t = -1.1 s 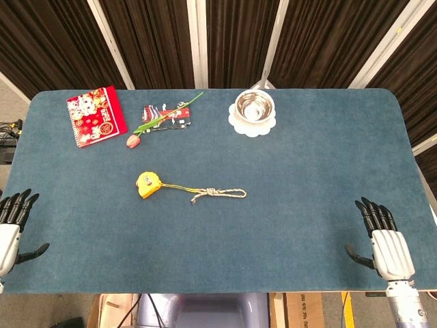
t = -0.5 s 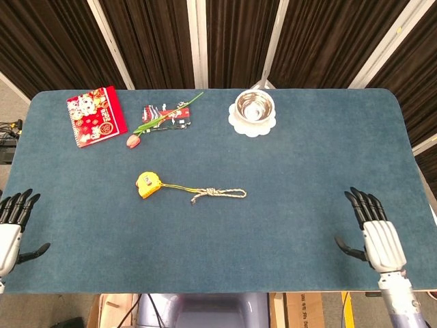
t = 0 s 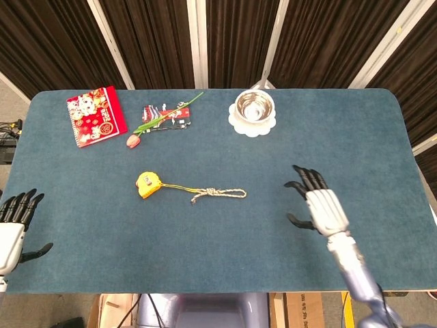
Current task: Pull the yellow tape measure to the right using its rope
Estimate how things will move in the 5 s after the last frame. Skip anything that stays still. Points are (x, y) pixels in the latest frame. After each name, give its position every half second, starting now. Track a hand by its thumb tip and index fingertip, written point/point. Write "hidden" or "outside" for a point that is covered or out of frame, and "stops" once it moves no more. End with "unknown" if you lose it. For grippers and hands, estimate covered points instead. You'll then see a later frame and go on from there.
yellow tape measure: (148, 184) (148, 184) (148, 184) (148, 184) (148, 184) (148, 184) (148, 184) (153, 185) (167, 187) (199, 188) (249, 187)
knotted beige rope: (218, 193) (218, 193) (218, 193) (218, 193) (218, 193) (218, 193) (218, 193) (224, 191) (239, 185) (273, 177) (323, 166)
right robot hand: (287, 215)/(284, 185) (247, 205)/(246, 192) (240, 205)/(239, 192) (240, 203)/(239, 193) (240, 200)/(240, 195) (240, 199)/(240, 195) (241, 198)/(241, 195) (247, 196)/(247, 193) (264, 190)/(265, 186) (298, 180)/(299, 176) (347, 167)/(349, 162)

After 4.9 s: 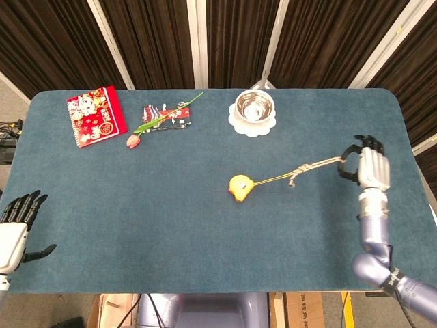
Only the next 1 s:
yellow tape measure: (241, 187) (281, 184) (296, 182)
knotted beige rope: (315, 167) (356, 162) (367, 171)
right robot hand: (339, 167)/(341, 163) (379, 163)/(382, 158) (392, 163)/(408, 147)

